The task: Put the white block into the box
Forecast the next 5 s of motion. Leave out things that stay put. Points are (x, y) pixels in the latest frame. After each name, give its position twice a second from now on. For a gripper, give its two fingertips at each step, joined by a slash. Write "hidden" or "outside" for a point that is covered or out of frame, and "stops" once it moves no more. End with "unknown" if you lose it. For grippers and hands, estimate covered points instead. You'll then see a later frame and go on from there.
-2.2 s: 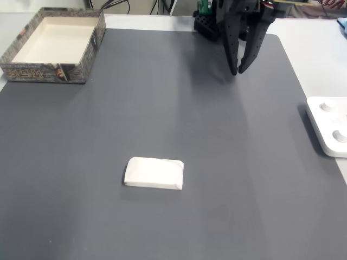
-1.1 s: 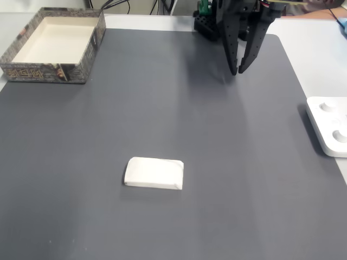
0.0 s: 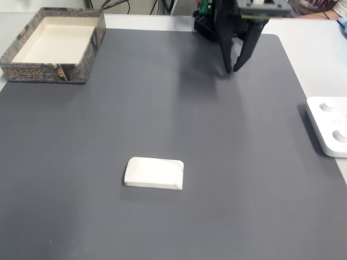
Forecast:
black robot gripper: (229, 73)/(235, 71) (223, 57)/(230, 56) (202, 74)/(209, 73) (180, 91)/(188, 90) (165, 109)/(173, 108) (159, 127)/(167, 127) (153, 145)/(161, 145) (150, 159)/(158, 159) (152, 167)/(160, 166) (153, 172)/(161, 171) (153, 174)/(161, 171)

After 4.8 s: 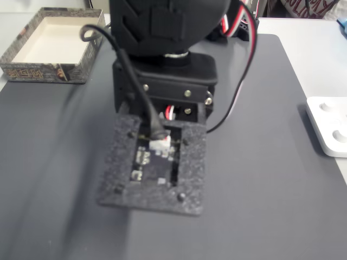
black robot gripper: (153, 173)/(162, 172) (152, 174)/(160, 170) (157, 177)/(159, 169) (155, 174)/(158, 165) (153, 171)/(156, 162) (151, 168)/(155, 158) (149, 169)/(153, 153) (143, 177)/(151, 145) (144, 182)/(152, 144) (146, 186)/(153, 147) (147, 190)/(154, 151)

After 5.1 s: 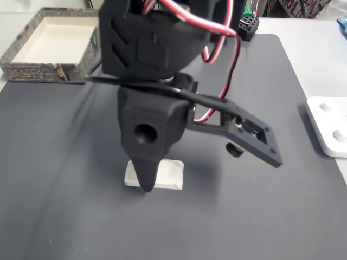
white block: (155, 173) (155, 173) (155, 173) (154, 174) (154, 175) (155, 175) (162, 169) (165, 149) (167, 117) (139, 76) (110, 35)
black robot gripper: (147, 191)/(154, 152) (148, 192)/(155, 154) (148, 193)/(155, 156) (150, 188)/(156, 161) (151, 188)/(157, 163) (151, 187)/(159, 163) (157, 178)/(168, 155) (157, 155)/(174, 132) (154, 119)/(179, 103) (126, 75)/(152, 68) (98, 31)/(126, 32)

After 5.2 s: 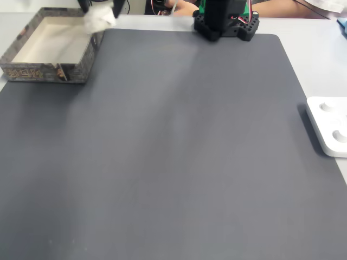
white block: (99, 18) (67, 5) (61, 21) (57, 35) (48, 39) (52, 47) (56, 50) stops
black robot gripper: (87, 13)/(115, 17) (55, 1)/(83, 4) (51, 18)/(74, 20) (48, 32)/(69, 35) (40, 35)/(61, 38) (43, 42)/(63, 45) (42, 47)/(73, 50) (20, 28)/(66, 37) (42, 7)/(72, 15) (93, 9)/(101, 8) (159, 27)/(166, 26)

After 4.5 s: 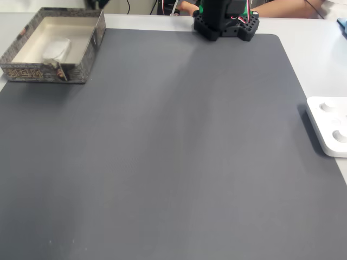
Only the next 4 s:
black robot gripper: (93, 9)/(101, 8) (159, 27)/(166, 26) (192, 45)/(199, 43) (225, 63)/(232, 61) (231, 74)/(237, 72) (237, 75)/(243, 73) stops

